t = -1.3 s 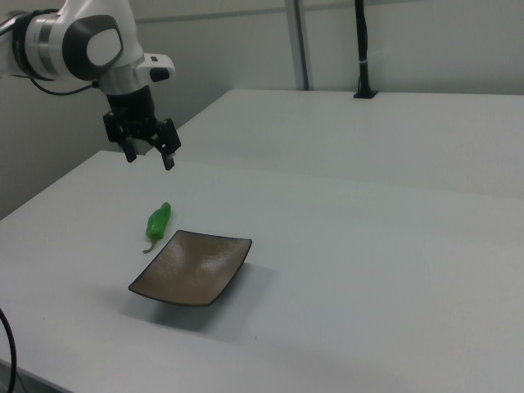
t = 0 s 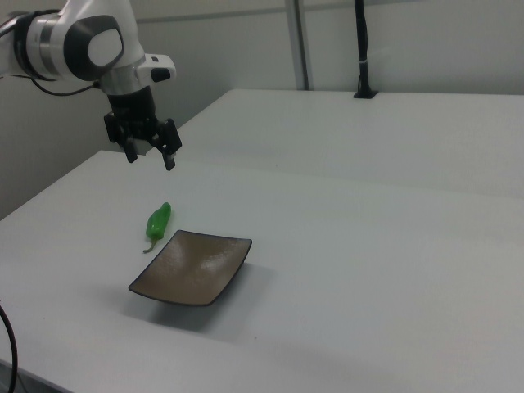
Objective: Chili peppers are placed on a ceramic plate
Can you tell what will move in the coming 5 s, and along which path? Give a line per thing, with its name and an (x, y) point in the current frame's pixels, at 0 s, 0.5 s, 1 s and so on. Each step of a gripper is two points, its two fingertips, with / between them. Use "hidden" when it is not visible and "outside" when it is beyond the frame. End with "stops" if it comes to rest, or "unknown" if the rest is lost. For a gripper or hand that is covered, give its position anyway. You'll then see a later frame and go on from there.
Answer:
green chili pepper: (158, 224) (158, 224) (158, 224) (158, 224) (158, 224) (158, 224) (158, 224) (157, 224) (149, 214) (135, 198) (131, 193)
gripper: (170, 168)/(136, 161) (180, 167)/(146, 161) (185, 175)/(153, 171) (179, 186)/(148, 182) (166, 203)/(135, 202) (173, 215)/(143, 214) (172, 223)/(145, 224) (166, 225)/(152, 226) (161, 211)/(147, 211) (139, 181)/(124, 181) (137, 196)/(121, 196)

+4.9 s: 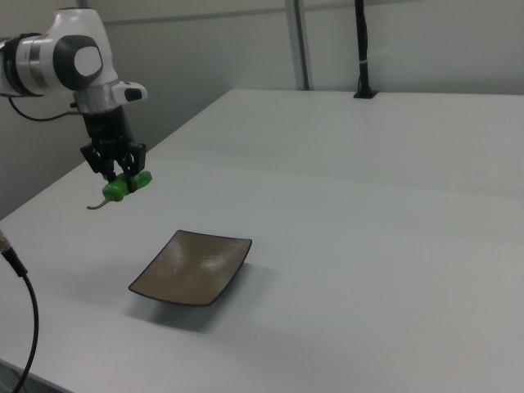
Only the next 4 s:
green chili pepper: (124, 187) (153, 215) (181, 243) (196, 258) (201, 264) stops
gripper: (134, 191)/(118, 190) (160, 224)/(144, 222) (191, 251)/(174, 248) (206, 255)/(190, 252) (214, 250)/(181, 245) (207, 209)/(172, 204) (180, 171)/(146, 165) (172, 162)/(137, 157) (181, 153)/(146, 149)

